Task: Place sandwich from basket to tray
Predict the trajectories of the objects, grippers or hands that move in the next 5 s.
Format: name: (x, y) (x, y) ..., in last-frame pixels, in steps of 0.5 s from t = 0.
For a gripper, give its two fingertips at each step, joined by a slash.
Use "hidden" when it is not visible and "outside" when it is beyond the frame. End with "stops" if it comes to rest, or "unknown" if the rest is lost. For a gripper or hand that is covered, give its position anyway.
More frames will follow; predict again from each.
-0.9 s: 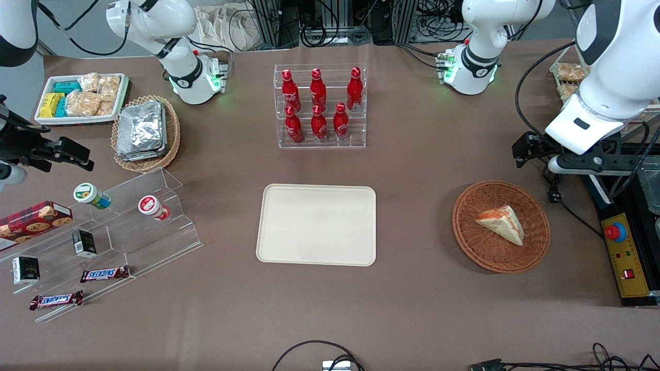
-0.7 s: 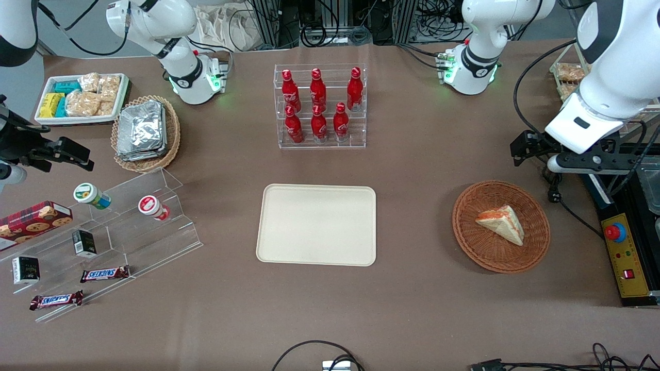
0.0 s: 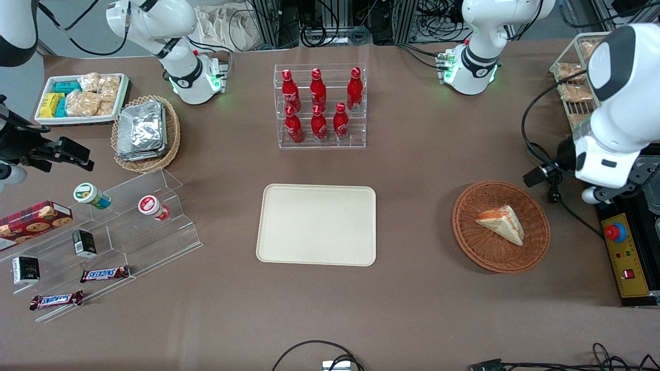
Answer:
triangular sandwich: (501, 224) (501, 224) (501, 224) (502, 223) (503, 221) (498, 218) (465, 203) (428, 195) (376, 226) (364, 233) (357, 230)
gripper: (527, 184)/(559, 167) (528, 213)/(548, 189) (510, 225)/(524, 202) (501, 229)/(514, 206) (502, 223)/(507, 215) (507, 211)/(510, 207) (493, 180)/(498, 179) (426, 171)/(431, 171) (377, 205)/(381, 205) (363, 216)/(367, 216) (357, 216)/(362, 216)

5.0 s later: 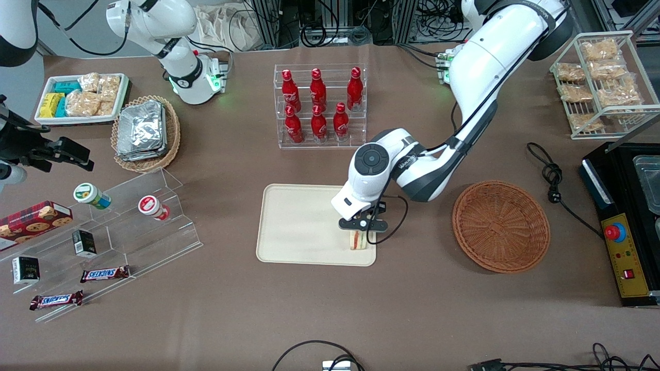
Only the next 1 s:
gripper: (357, 215)/(362, 216) (352, 219)/(372, 220) (386, 217)/(420, 216)

